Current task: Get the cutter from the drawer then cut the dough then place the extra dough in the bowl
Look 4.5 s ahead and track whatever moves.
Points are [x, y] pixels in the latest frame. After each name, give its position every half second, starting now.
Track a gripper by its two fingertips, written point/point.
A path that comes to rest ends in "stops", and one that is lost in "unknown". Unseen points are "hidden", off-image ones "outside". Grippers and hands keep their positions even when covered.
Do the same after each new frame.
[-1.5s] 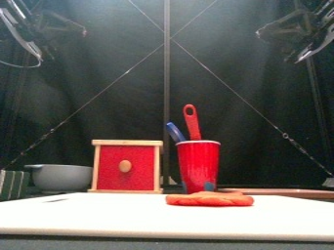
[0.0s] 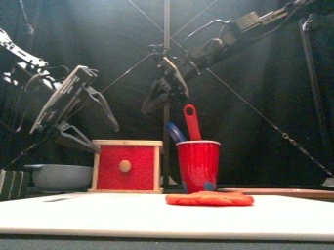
left gripper: [118, 130]/[100, 152] [126, 141]/[107, 161] [134, 151]/[115, 169] [133, 160]/[120, 172] [131, 162]/[121, 171] [129, 161]/[118, 171] [127, 161]/[114, 171] [128, 161]/[114, 172] [130, 161]/[116, 172] [132, 161]/[117, 173]
right gripper: [142, 111]/[146, 113] [141, 124]/[145, 126] [139, 137]/[144, 138] [139, 142]/[144, 144] [139, 142]/[144, 144] [139, 142]/[144, 144] [138, 142]/[144, 144] [134, 141]/[140, 143] [129, 140]/[134, 142] [125, 139]/[130, 141]

